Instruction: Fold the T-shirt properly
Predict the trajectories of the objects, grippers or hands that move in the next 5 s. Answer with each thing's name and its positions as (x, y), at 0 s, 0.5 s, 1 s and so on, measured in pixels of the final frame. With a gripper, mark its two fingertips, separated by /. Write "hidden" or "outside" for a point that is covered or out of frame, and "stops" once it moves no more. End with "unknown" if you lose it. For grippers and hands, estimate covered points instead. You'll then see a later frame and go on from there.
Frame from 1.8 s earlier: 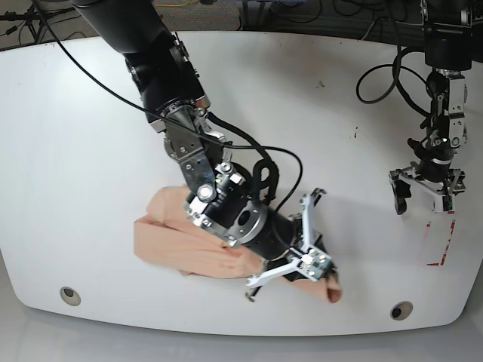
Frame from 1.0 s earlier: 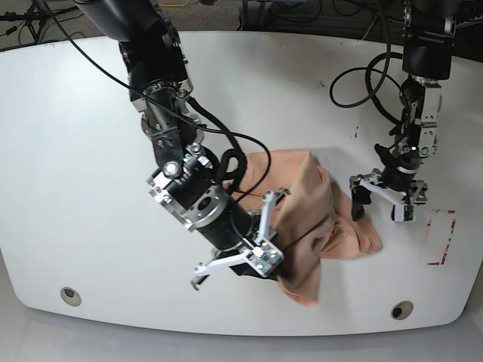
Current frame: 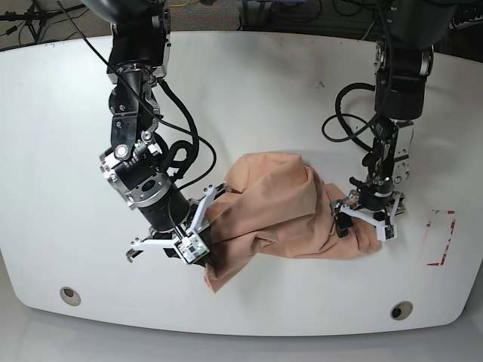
peach T-shirt: (281, 213) (278, 213) (274, 214) (266, 221) (275, 246) (284, 273) (289, 282) (286, 272) (284, 261) (283, 218) (288, 176)
robot's left gripper: (376, 228)/(345, 236) (348, 235)/(328, 240) (342, 233)/(341, 234) (362, 242)/(361, 242) (394, 272)/(393, 272) (450, 299)/(449, 299) outside outside outside (471, 249)/(470, 249) (457, 197)/(456, 197)
robot's right gripper: (212, 264)/(210, 266) (206, 266)/(204, 267) (206, 263)/(204, 264) (158, 268)/(155, 269) (128, 300)/(126, 301) (98, 342)/(96, 343) outside outside (75, 323)/(72, 324) (93, 248)/(91, 248) (108, 192)/(106, 193)

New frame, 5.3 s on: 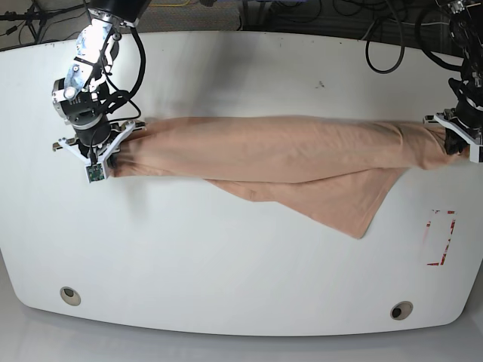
peach T-shirt: (294, 160) (294, 146) (294, 140) (294, 137) (294, 137) (294, 137) (294, 137) (294, 137) (295, 137) (298, 137) (302, 151)
robot's left gripper: (453, 158)/(453, 158) (454, 135)/(453, 135) (467, 124)/(433, 124) (453, 145)/(417, 141) (445, 197)/(411, 197) (415, 210)/(384, 210) (390, 212)/(359, 215) (374, 215)/(346, 216) (367, 213)/(349, 214) (361, 212)/(360, 212) (394, 232)/(393, 232)
robot's right gripper: (111, 166)/(109, 167) (118, 146)/(116, 146) (118, 148)/(116, 148) (122, 151)/(120, 151) (123, 153)/(121, 153) (123, 152)/(121, 152) (123, 152)/(121, 153) (122, 152)/(120, 153) (126, 155)/(124, 155) (126, 155)/(124, 155) (123, 164)/(121, 164)

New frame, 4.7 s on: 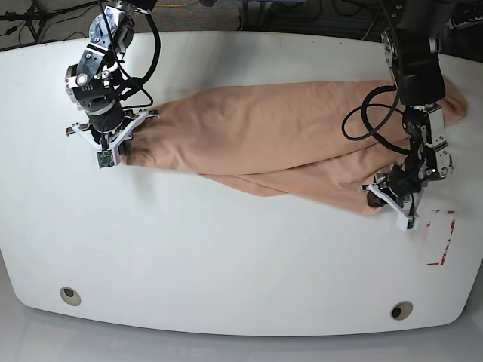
peach T-shirt: (299, 137) (304, 161) (307, 192) (300, 246) (278, 284) (273, 298) (271, 300) (269, 302) (263, 303) (258, 295) (263, 253)
robot's left gripper: (374, 211)/(373, 212) (401, 241)/(400, 241) (438, 277)/(437, 277) outside outside outside outside outside outside outside (479, 291)/(478, 291)
robot's right gripper: (125, 155)/(124, 155) (121, 175)/(119, 175) (111, 217)/(109, 217) (90, 275)/(88, 276) (55, 344)/(53, 344) outside outside outside outside outside (49, 286)/(47, 287)

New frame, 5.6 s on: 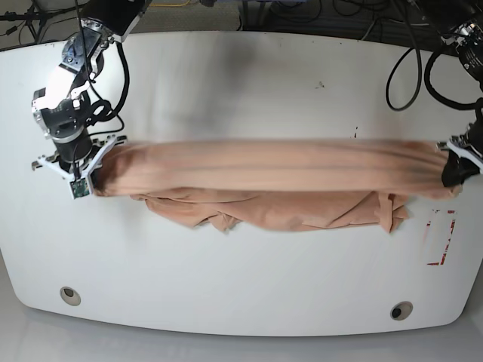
peach T-shirt: (275, 179) (272, 153) (273, 143) (279, 138) stops
robot's left gripper: (452, 196)/(451, 196) (438, 135)/(437, 135) (442, 106)/(441, 106) (458, 96)/(457, 96) (453, 95)/(452, 95) (438, 129)/(437, 129) (440, 129)/(439, 129) (441, 135)/(440, 134) (455, 141)/(432, 132) (460, 164)/(436, 157) (462, 185)/(437, 177)
robot's right gripper: (90, 190)/(88, 190) (115, 134)/(113, 134) (124, 100)/(122, 101) (128, 86)/(127, 86) (129, 83)/(128, 83) (127, 89)/(125, 89) (129, 90)/(128, 90) (130, 90)/(128, 90) (129, 90)/(128, 90) (143, 90)/(112, 98) (164, 115)/(131, 123)

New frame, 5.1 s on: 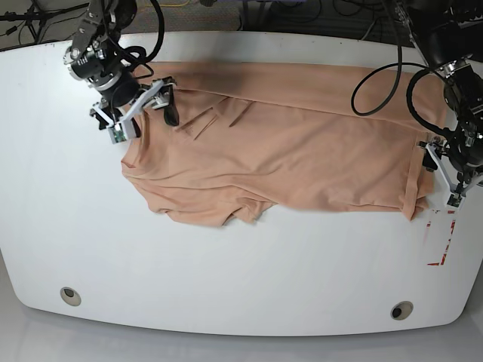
robot's left gripper: (457, 184)/(432, 176) (456, 173)/(431, 164) stops
robot's right gripper: (172, 125)/(139, 133) (202, 137)/(170, 152) (197, 134)/(166, 149) (207, 129)/(184, 142) (207, 129)/(187, 140) (199, 136)/(189, 142) (196, 138)/(192, 140) (202, 134)/(187, 142) (196, 135)/(195, 136) (194, 141)/(193, 142) (192, 154)/(191, 155)

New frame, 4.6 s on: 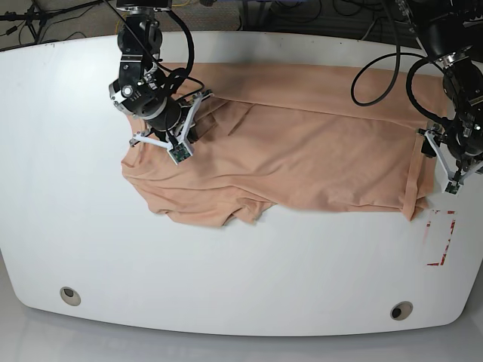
robot's left gripper: (455, 170)/(430, 161) (454, 170)/(430, 161) (454, 169)/(429, 160) (455, 170)/(430, 161) (462, 191)/(436, 183) (464, 204)/(438, 196) (464, 203)/(438, 196) (465, 212)/(439, 209) (451, 210)/(423, 213) (431, 202)/(404, 206) (425, 209)/(413, 211)
robot's right gripper: (193, 142)/(192, 142) (192, 159)/(191, 159) (200, 169)/(199, 170) (205, 175)/(196, 180) (161, 189)/(134, 198) (152, 207)/(129, 212) (167, 200)/(145, 203) (165, 203)/(157, 204) (164, 201)/(162, 201) stops

